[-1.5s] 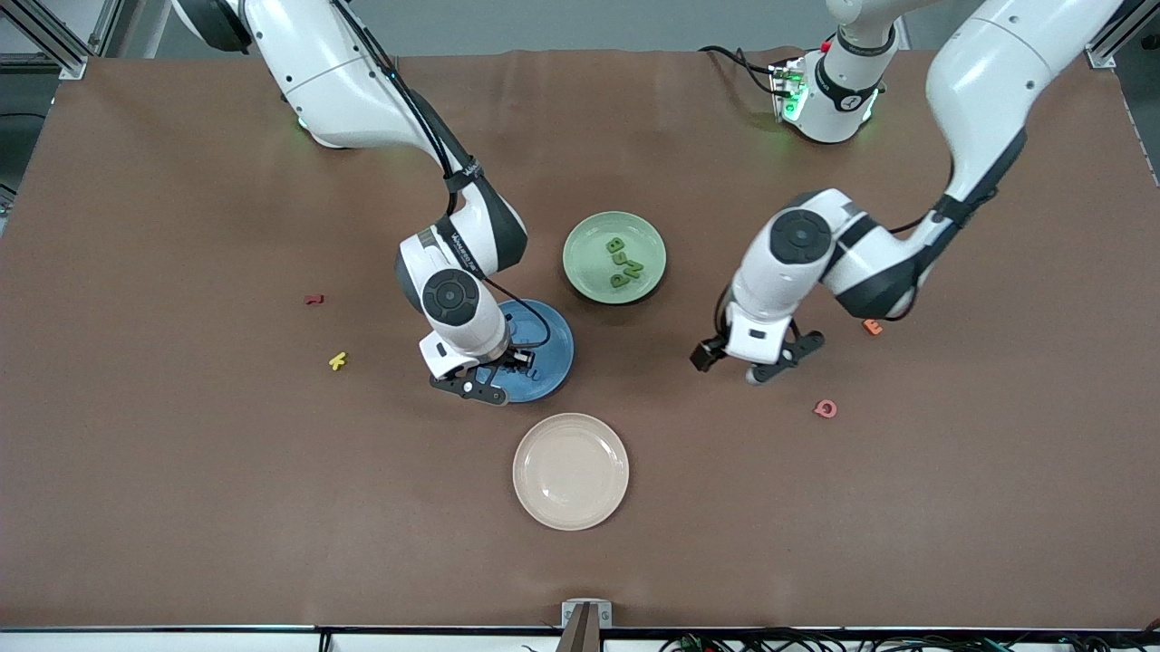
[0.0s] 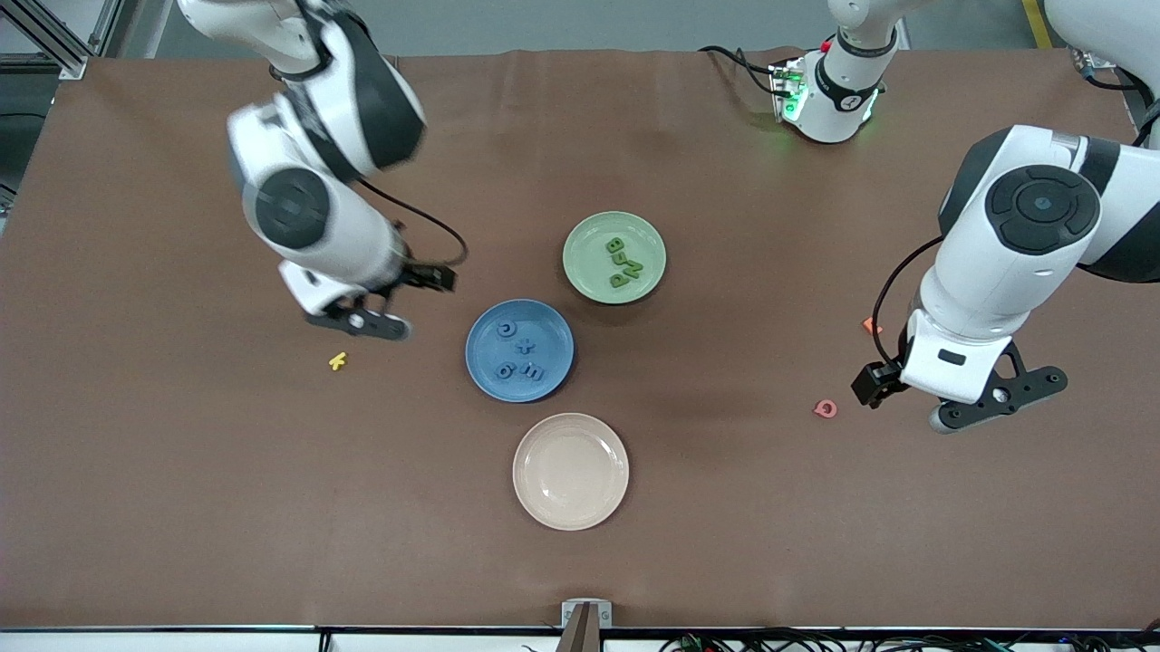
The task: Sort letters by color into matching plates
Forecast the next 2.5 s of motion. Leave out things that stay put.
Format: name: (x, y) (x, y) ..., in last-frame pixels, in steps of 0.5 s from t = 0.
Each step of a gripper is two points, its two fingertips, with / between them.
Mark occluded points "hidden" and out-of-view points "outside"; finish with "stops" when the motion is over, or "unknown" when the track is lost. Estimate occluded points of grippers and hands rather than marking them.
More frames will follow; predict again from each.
robot's left gripper: (874, 401)/(937, 377) (900, 386)/(968, 366) (989, 296)/(1061, 278) (982, 244)/(1054, 228) (978, 234)/(1050, 222) (979, 227)/(1053, 218)
robot's right gripper: (385, 274)/(442, 284) (223, 229)/(286, 228) (87, 238)/(159, 229) (41, 238)/(120, 230) (39, 246)/(118, 237) (34, 249)/(114, 240)

